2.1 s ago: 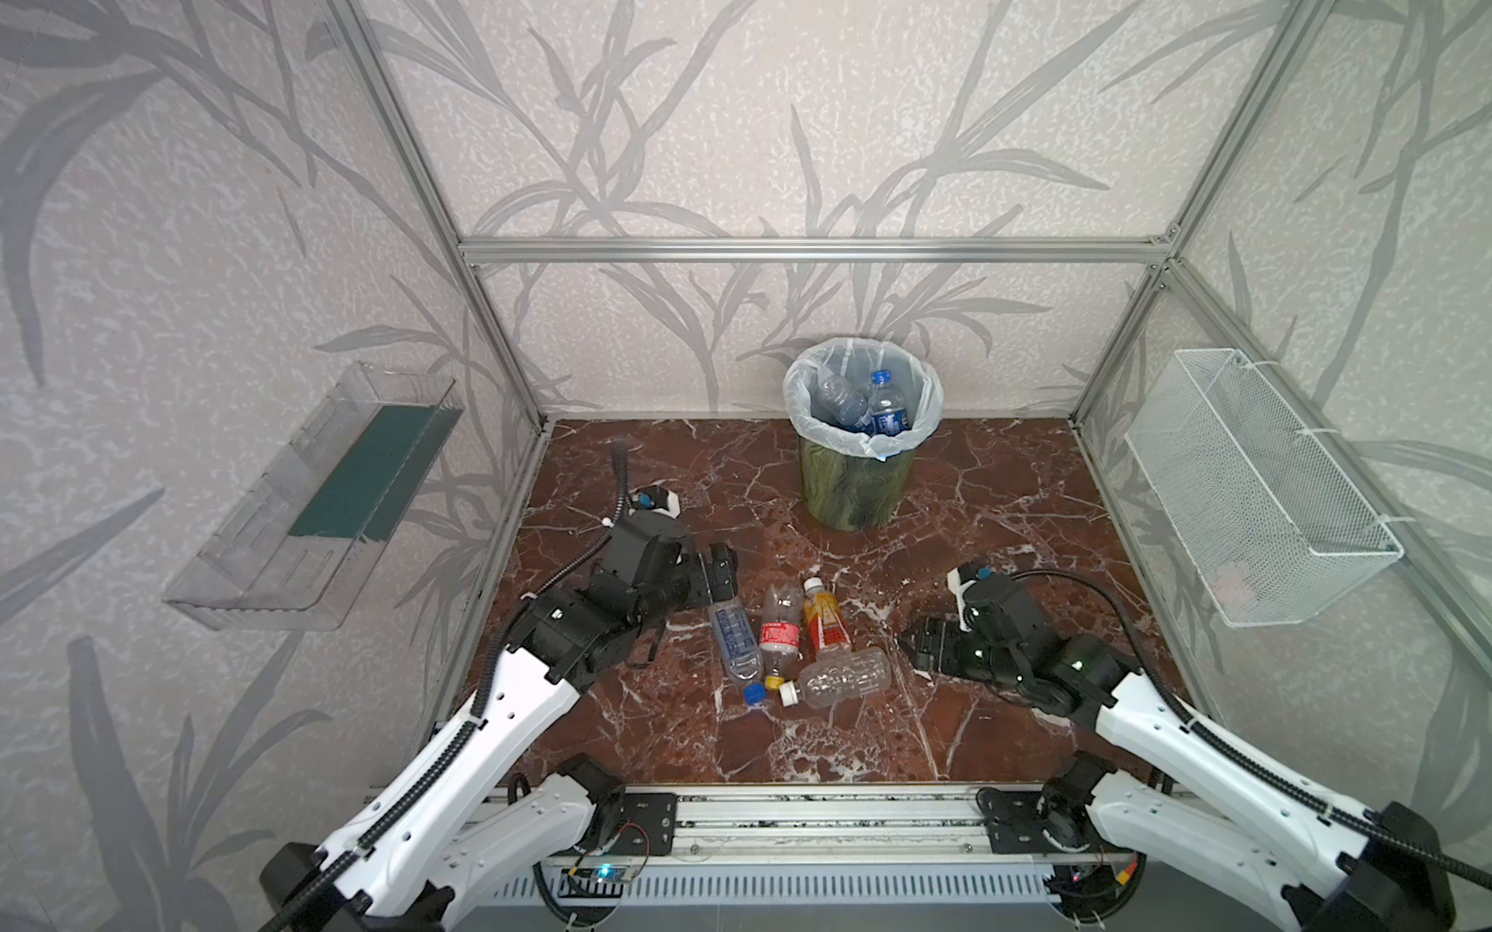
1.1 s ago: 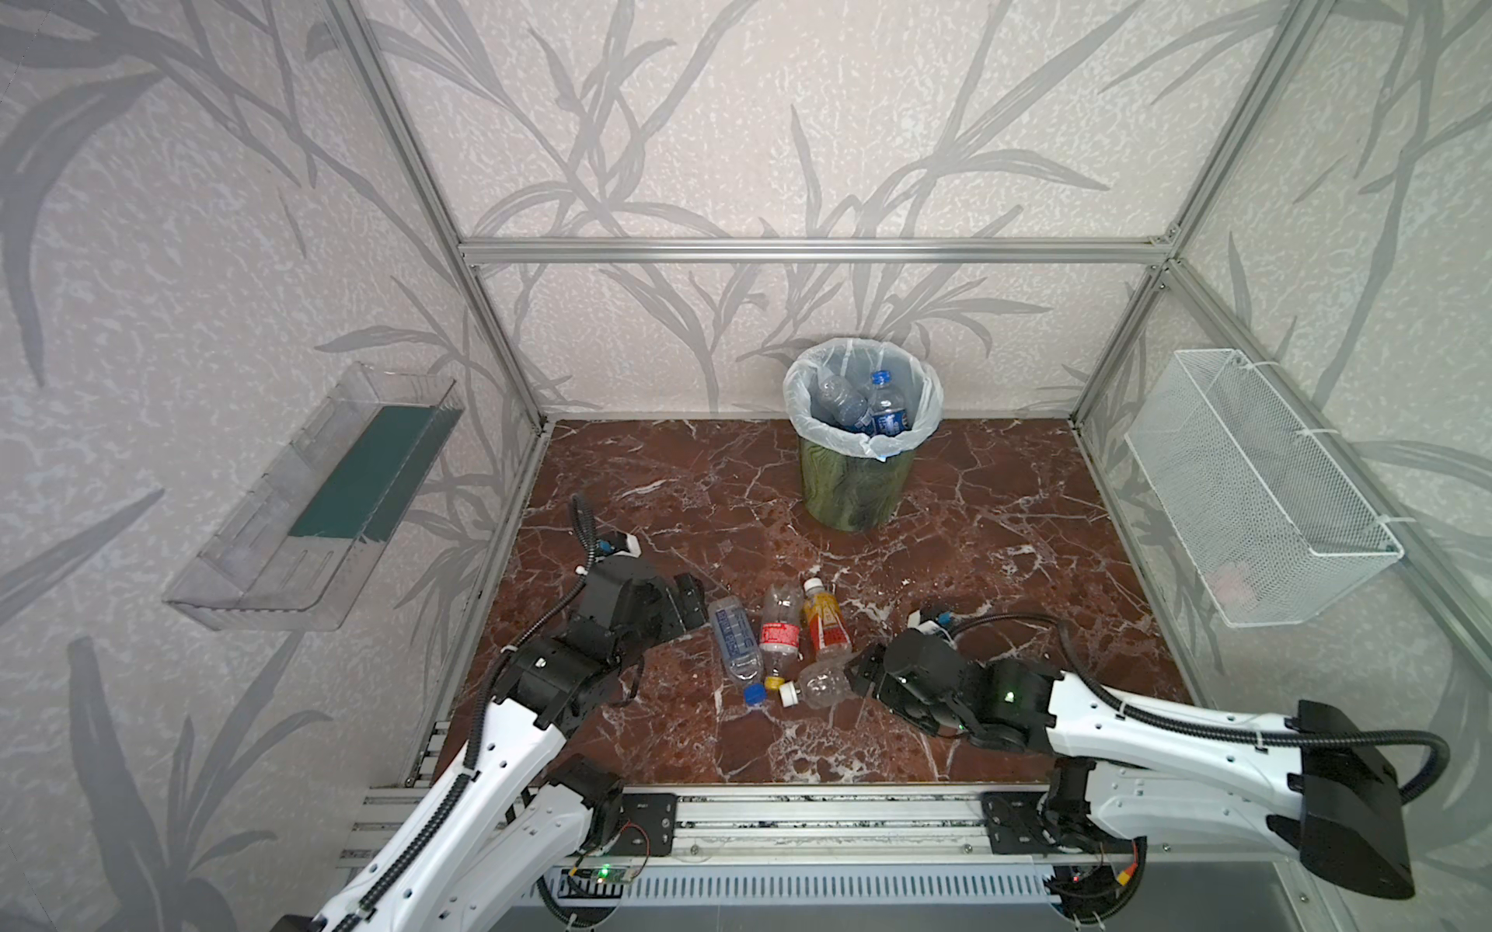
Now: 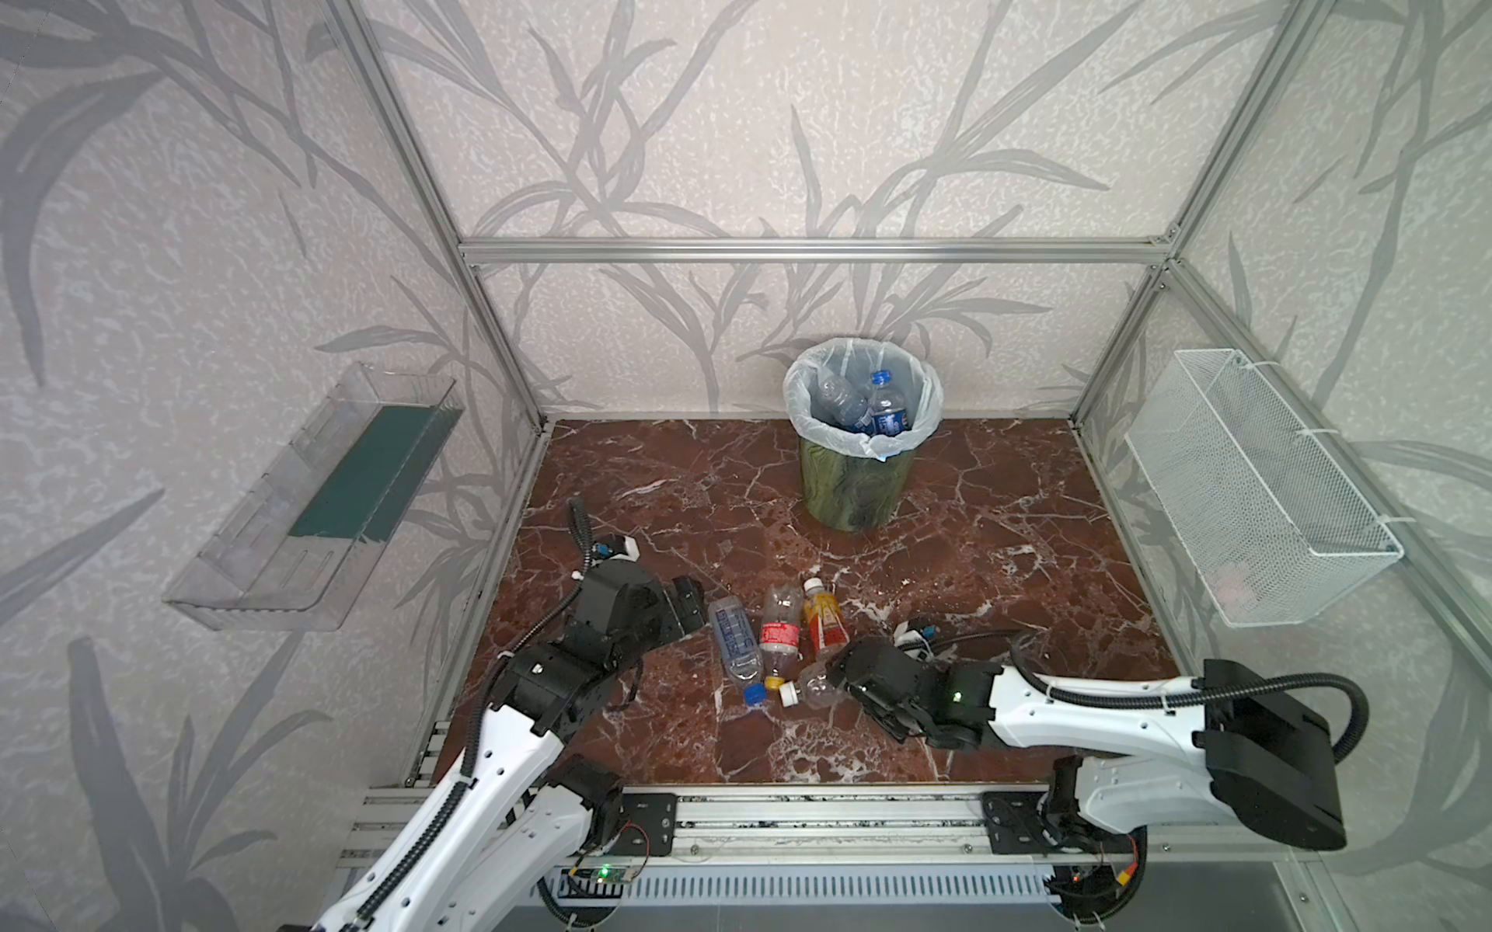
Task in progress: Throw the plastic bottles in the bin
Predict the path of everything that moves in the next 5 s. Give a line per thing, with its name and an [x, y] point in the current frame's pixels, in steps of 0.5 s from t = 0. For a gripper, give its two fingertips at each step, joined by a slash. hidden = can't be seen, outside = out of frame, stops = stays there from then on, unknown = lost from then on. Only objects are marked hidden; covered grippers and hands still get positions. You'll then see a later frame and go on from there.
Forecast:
clear bottle with white cap: [839, 678] [839, 683] [896, 698] [918, 687] [932, 563] [897, 410] [859, 403] stops
robot's left gripper: [644, 609]/[700, 587] [643, 609]/[700, 587] [645, 610]/[701, 588] [648, 613]/[703, 590] [649, 616]/[703, 593] [648, 592]/[703, 567] [640, 614]/[696, 590] [645, 621]/[699, 596] [666, 637]/[717, 611] [684, 644]/[734, 619] [699, 654]/[750, 632]
robot's right gripper: [829, 662]/[871, 703] [829, 665]/[865, 700] [886, 681]/[912, 704] [915, 669]/[942, 685] [911, 614]/[938, 620] [894, 352]/[943, 374] [935, 524]/[983, 542] [926, 584]/[971, 603] [898, 612]/[942, 627] [888, 618]/[932, 632] [887, 621]/[930, 634]

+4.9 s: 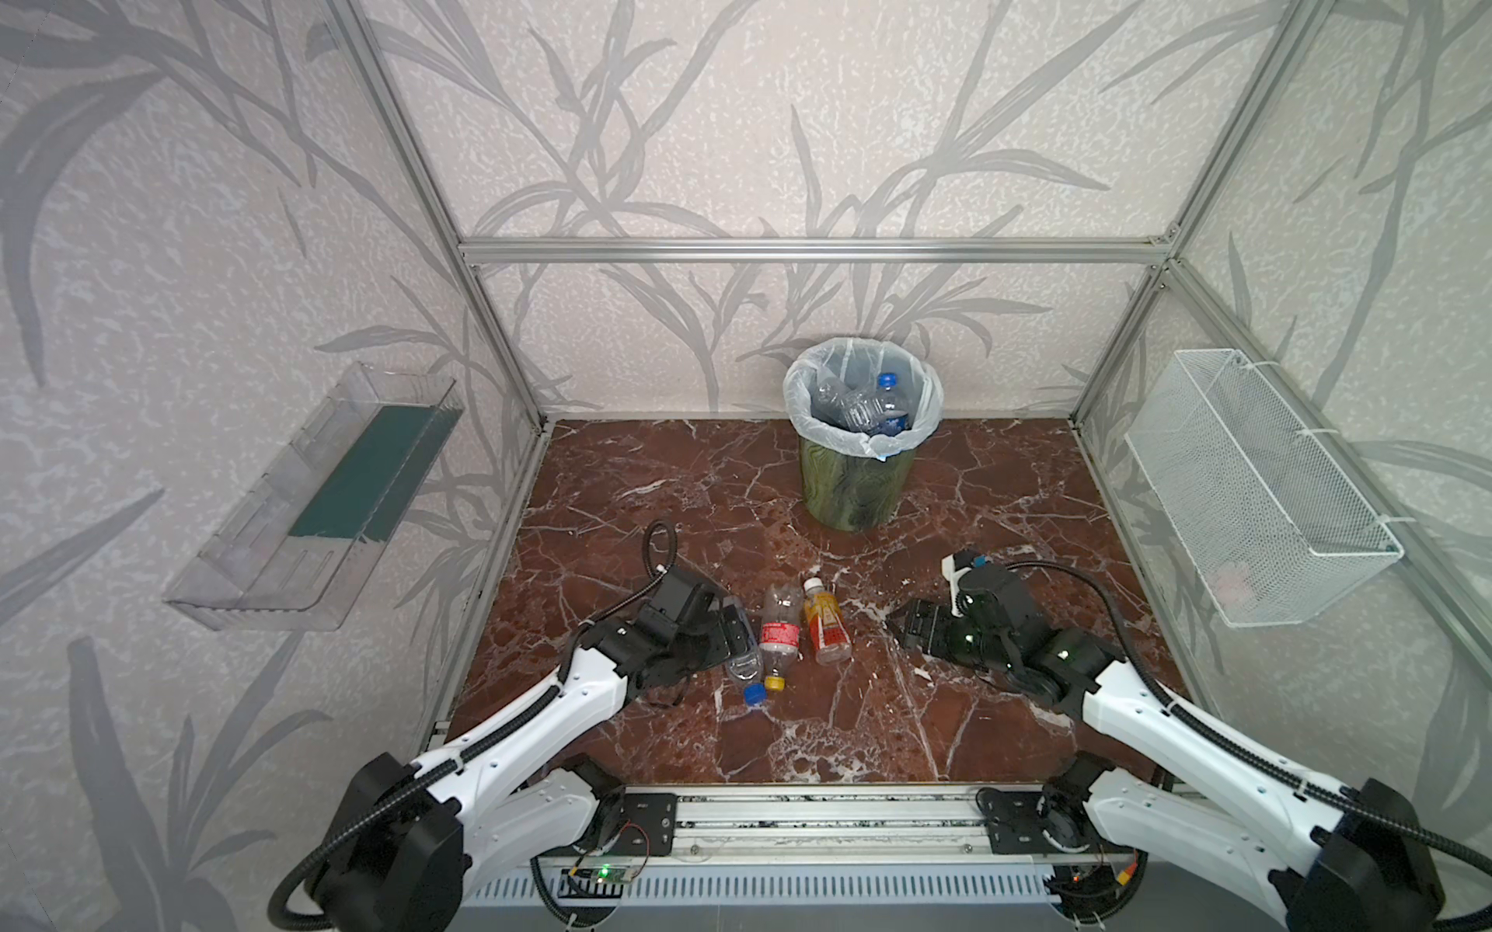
clear bottle with blue cap: [739, 648] [739, 648] [739, 648] [735, 651] [723, 664] [729, 630] [780, 540] [886, 399] [895, 403] stops
robot's left gripper: [695, 655]/[746, 632] [704, 651]/[755, 631] [706, 646]/[752, 630] [709, 646]/[746, 634] [704, 653]/[734, 644] [695, 655]/[725, 645] [776, 432]/[810, 423] [773, 398]/[831, 389] [671, 548]/[728, 534] [656, 603]/[708, 582] [656, 618]/[707, 595]
robot's right gripper: [887, 621]/[930, 634] [886, 621]/[930, 635] [887, 622]/[931, 635] [887, 623]/[930, 636] [887, 623]/[930, 636] [886, 621]/[928, 634] [900, 615]/[943, 628] [910, 614]/[953, 628] [902, 626]/[945, 640] [870, 637]/[914, 645] [839, 629]/[882, 635]

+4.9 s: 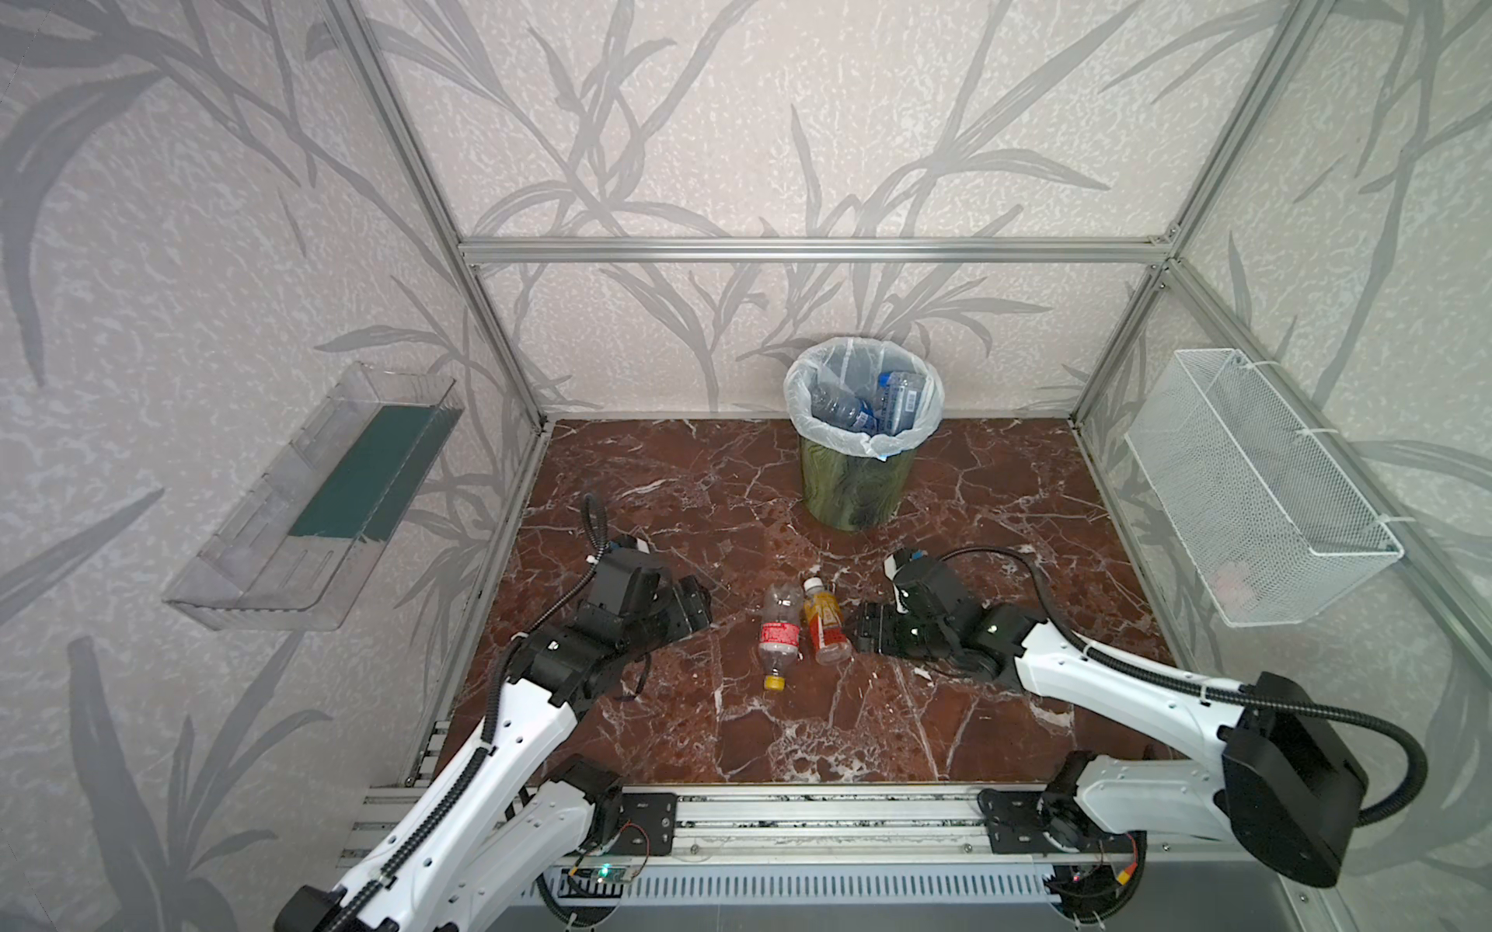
orange drink bottle: [823, 620] [823, 620] [823, 620] [823, 620] [824, 620] [839, 624] [867, 635] [889, 643] [899, 647] [914, 600] [867, 380]
robot's right gripper: [842, 629]/[885, 636] [823, 630]/[867, 635] [813, 631]/[858, 636] [811, 634]/[851, 638] [814, 634]/[850, 638] [824, 637]/[856, 640] [868, 657]/[902, 660] [881, 671]/[923, 674] [889, 677]/[926, 678] [898, 649]/[930, 652] [877, 351]/[928, 368]

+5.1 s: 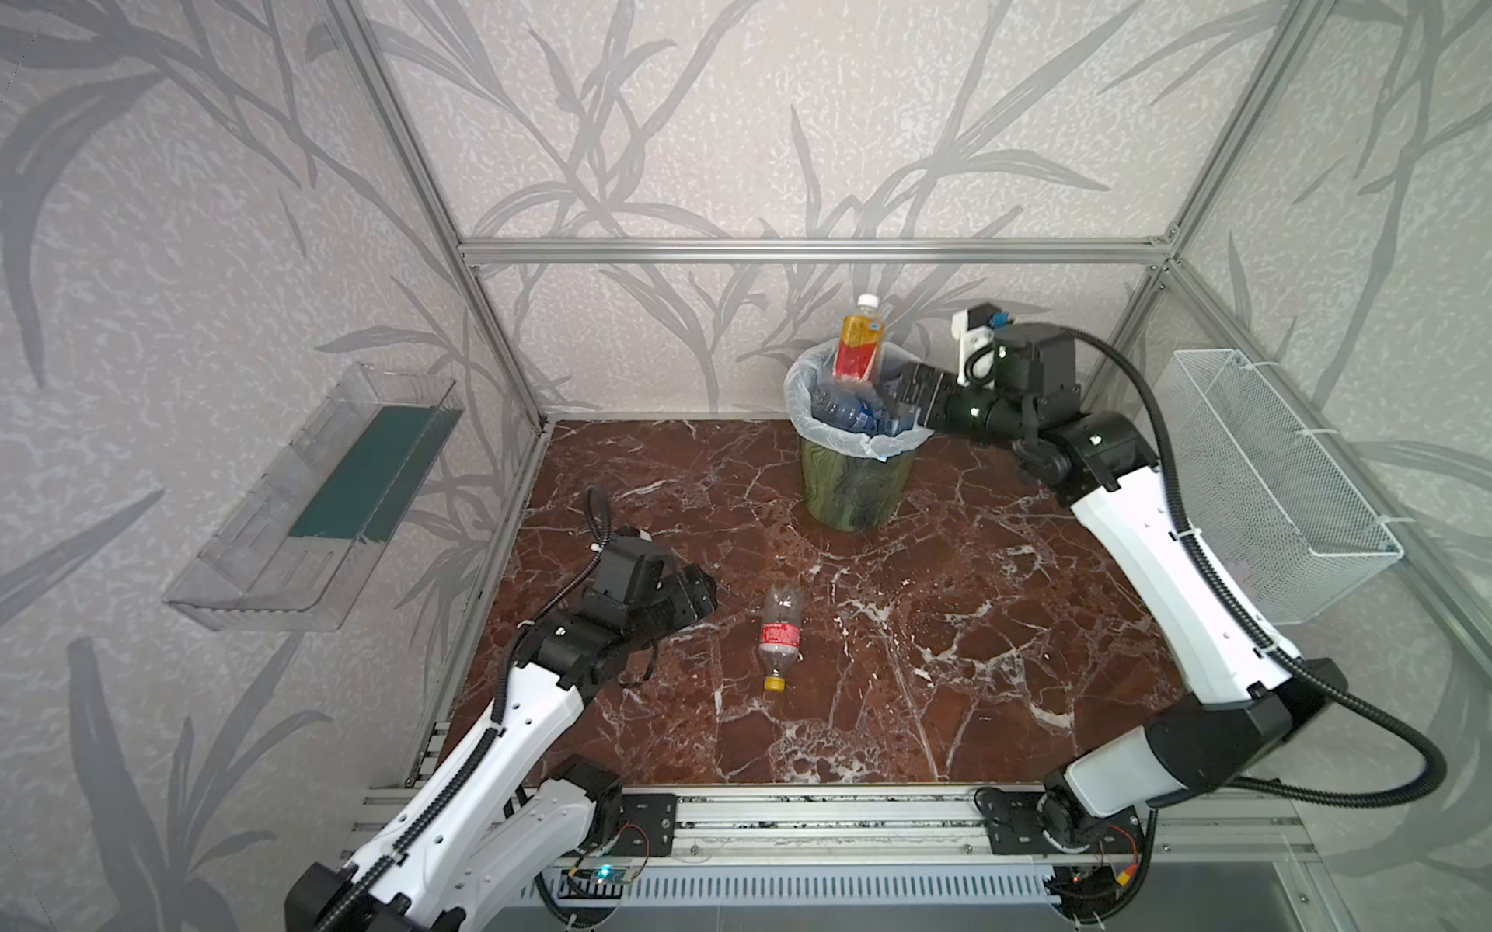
orange drink bottle: [858, 343] [848, 372] stops
red-label bottle with yellow cap: [779, 636] [779, 636] [779, 636] [779, 636] [779, 636] [779, 636] [778, 637] [761, 648] [751, 645] [822, 474] [856, 372]
robot's left gripper: [665, 608]/[713, 582] [656, 626]/[704, 600] [674, 628]/[722, 602] [706, 628]/[753, 608] [748, 626]/[798, 612] [759, 630]/[803, 621] [762, 630]/[798, 623] [748, 640]/[781, 634] [732, 645]/[765, 638] [762, 522]/[801, 516] [765, 348]/[828, 333]
robot's right gripper: [876, 383]/[927, 399] [926, 580]/[976, 597] [923, 614]/[967, 633] [917, 620]/[959, 639] [918, 626]/[959, 645] [918, 630]/[960, 648] [918, 629]/[959, 648] stops

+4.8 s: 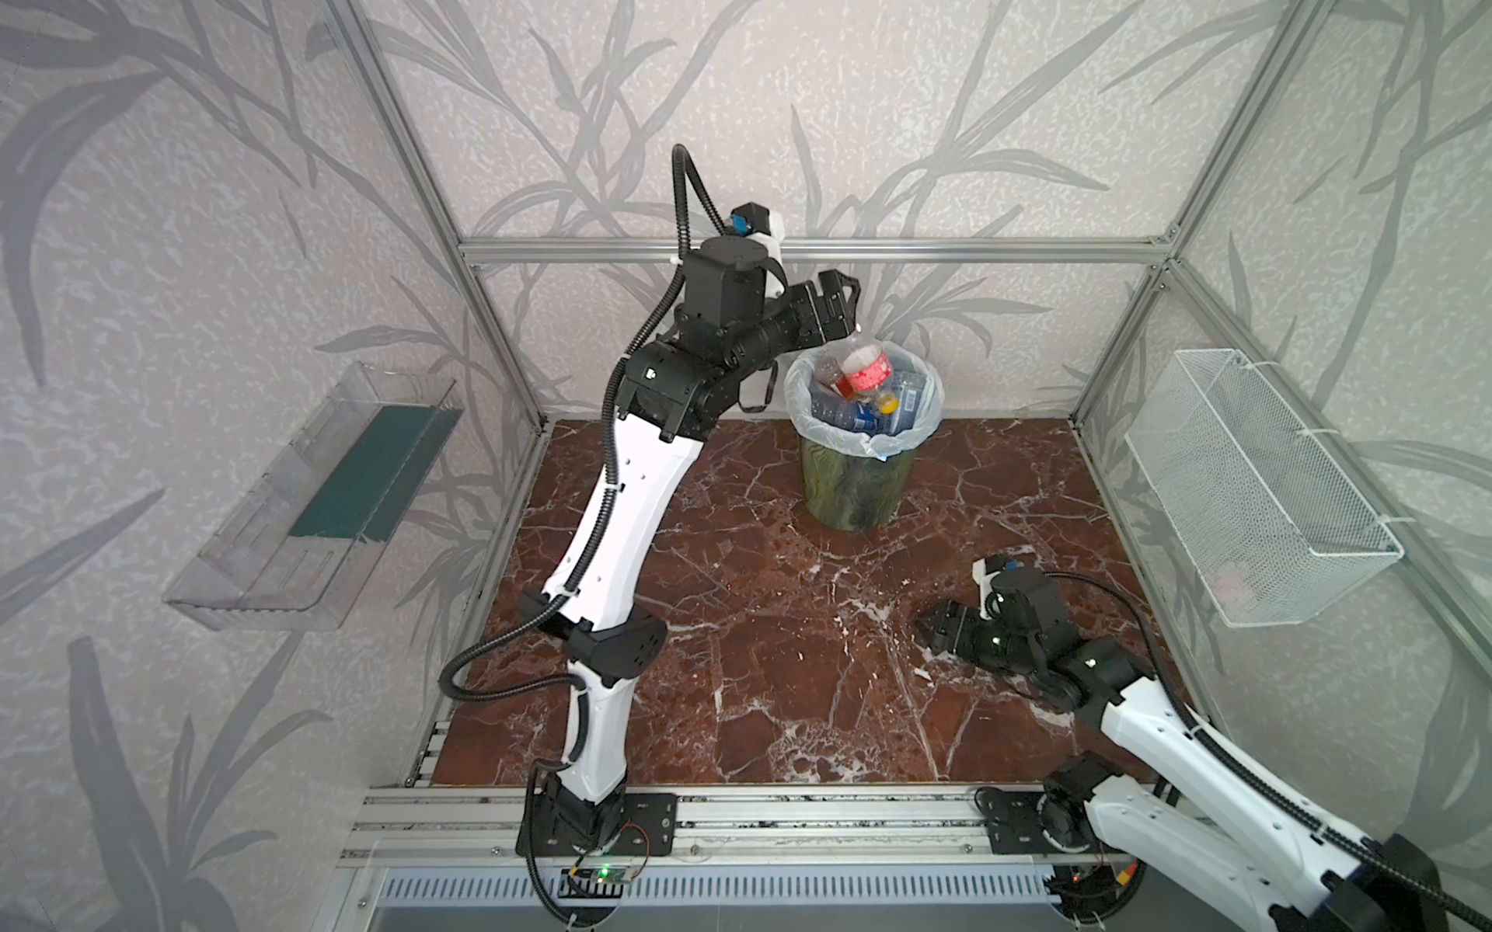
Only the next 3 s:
robot's left gripper: [792, 298]/[855, 283] [729, 497]/[792, 491] [591, 557]/[653, 532] [541, 586]/[599, 552] [544, 582]/[602, 555] [573, 549]/[630, 534] [576, 548]/[633, 535]
robot's right gripper: [915, 620]/[953, 638] [916, 628]/[956, 646] [959, 578]/[1010, 593] [974, 568]/[1035, 571] [963, 558]/[1022, 555] [961, 535]/[1019, 534] [961, 536]/[1019, 534]

